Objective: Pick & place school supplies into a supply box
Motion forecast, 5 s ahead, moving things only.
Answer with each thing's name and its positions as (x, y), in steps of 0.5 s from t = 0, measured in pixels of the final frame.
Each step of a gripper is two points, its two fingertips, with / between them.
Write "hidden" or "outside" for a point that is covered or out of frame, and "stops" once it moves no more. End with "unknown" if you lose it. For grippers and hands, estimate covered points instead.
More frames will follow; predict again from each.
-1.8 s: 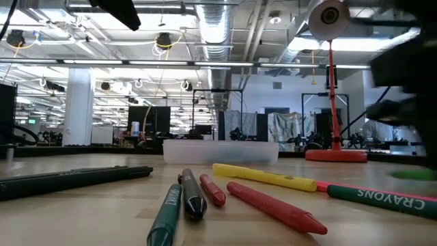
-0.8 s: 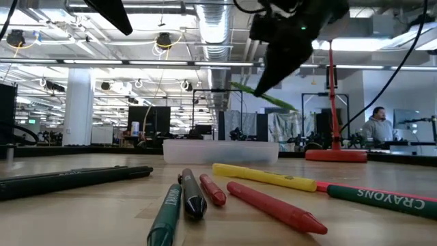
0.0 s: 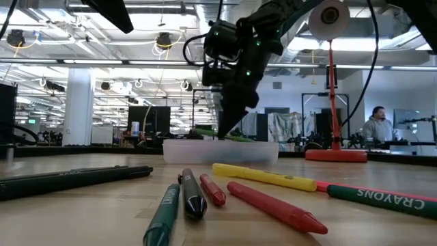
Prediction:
gray pen: (55, 174) (55, 174) (55, 174) (55, 174) (55, 174) (55, 174) (55, 174) (55, 174) (52, 174) (45, 172) (43, 170)
black pen: (63, 178) (63, 178) (63, 178) (63, 178) (63, 178) (63, 178) (63, 178) (63, 178) (63, 178) (67, 179) (75, 180)
black pen: (70, 182) (70, 182) (70, 182) (70, 182) (70, 182) (70, 182) (70, 182) (70, 182) (70, 182) (73, 183) (81, 183)
robot's left gripper: (130, 33)/(132, 32) (129, 33)/(131, 31) (125, 34)/(127, 32) (121, 19)/(124, 11) (74, 33)/(78, 19) (24, 115)/(33, 106) (1, 161)/(8, 159) (1, 171)/(6, 171) outside outside (13, 175)/(11, 176)
robot's right gripper: (219, 136)/(219, 136) (219, 136)/(219, 135) (216, 127)/(216, 127) (250, 69)/(250, 70) (297, 23)/(295, 27) (330, 27)/(326, 31) (328, 23)/(324, 28) stops

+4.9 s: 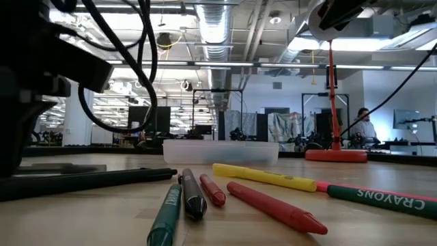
gray pen: (40, 170) (55, 168) (78, 160) (134, 127) (197, 121) (204, 123) (208, 124) hidden hidden hidden hidden
robot's left gripper: (4, 176)/(1, 178) (46, 175)/(45, 175) (76, 167)/(76, 168) (133, 130)/(133, 130) (197, 123)/(197, 123) (210, 117)/(210, 117) (205, 134)/(205, 134) (202, 134)/(202, 135) (216, 105)/(217, 104) (194, 49)/(194, 46) (169, 11)/(169, 7)
robot's right gripper: (325, 23)/(322, 27) (325, 23)/(322, 27) (336, 14)/(332, 19) (341, 10)/(337, 15) (338, 12)/(334, 17) (338, 18)/(334, 24) (340, 18)/(336, 23) (343, 14)/(340, 19) (430, 53)/(424, 56) outside outside

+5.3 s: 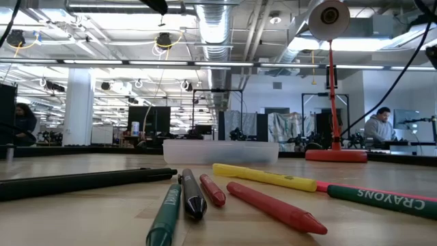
robot's left gripper: (167, 14)/(167, 11) (168, 17)/(169, 14) (169, 17)/(169, 14) (169, 17)/(169, 14) (168, 19)/(169, 16) (170, 21)/(170, 19) (169, 22)/(170, 20) (162, 28)/(162, 26) (159, 29)/(160, 27) (158, 27)/(159, 24) (156, 24)/(158, 21)
robot's right gripper: outside outside outside outside outside outside outside (434, 151)/outside (405, 131)/(398, 137) (421, 137)/(403, 141) outside/(406, 182)

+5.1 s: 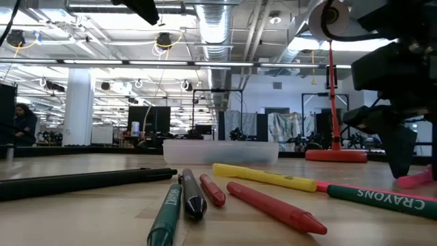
pink highlighter: (419, 178) (400, 175) (411, 175) (403, 168) (353, 137) (270, 111) (230, 126) (221, 139) hidden hidden hidden
robot's left gripper: (156, 24)/(158, 21) (158, 24)/(159, 21) (158, 24)/(159, 21) (157, 24)/(158, 21) (137, 24)/(138, 23) (131, 16)/(133, 15) (128, 5)/(130, 3) (124, 3)/(125, 1) (125, 2)/outside (120, 5)/(123, 2) (130, 3)/outside
robot's right gripper: outside/(410, 188) (428, 187)/(419, 187) outside (415, 177)/(414, 177) (347, 140)/(347, 140) (262, 109)/(262, 109) (220, 124)/(220, 124) (217, 138)/(217, 138) (213, 133)/(214, 133) (221, 92)/(221, 95) (234, 11)/(232, 17)

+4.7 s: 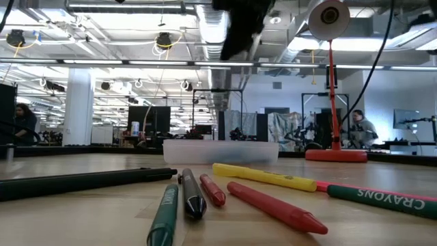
black pen: (75, 180) (75, 180) (75, 180) (75, 180) (75, 180) (75, 179) (73, 179) (66, 178) (49, 176) (38, 175) (38, 175)
robot's left gripper: (124, 2)/outside (126, 17)/(128, 12) (134, 39)/(138, 33) (112, 98)/(114, 94) (93, 141)/(97, 138) (90, 162)/(95, 160) (92, 173)/(97, 172) (88, 176)/(92, 176) (42, 185)/(38, 188) (23, 187)/(15, 190) (21, 203)/(16, 205)
robot's right gripper: (223, 58)/(223, 63) outside outside outside outside outside outside outside outside outside outside

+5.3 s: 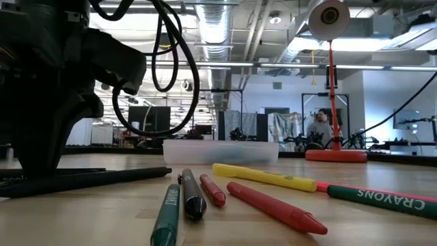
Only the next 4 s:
black pen: (38, 175) (45, 172) (59, 169) (131, 123) (192, 112) (215, 119) hidden hidden hidden
robot's left gripper: (30, 201)/(27, 203) (52, 180)/(50, 181) (74, 173)/(73, 174) (146, 123)/(146, 123) (206, 104)/(206, 103) (227, 121)/(228, 121) (221, 136)/(222, 137) (223, 131)/(222, 130) (211, 154)/(211, 154)

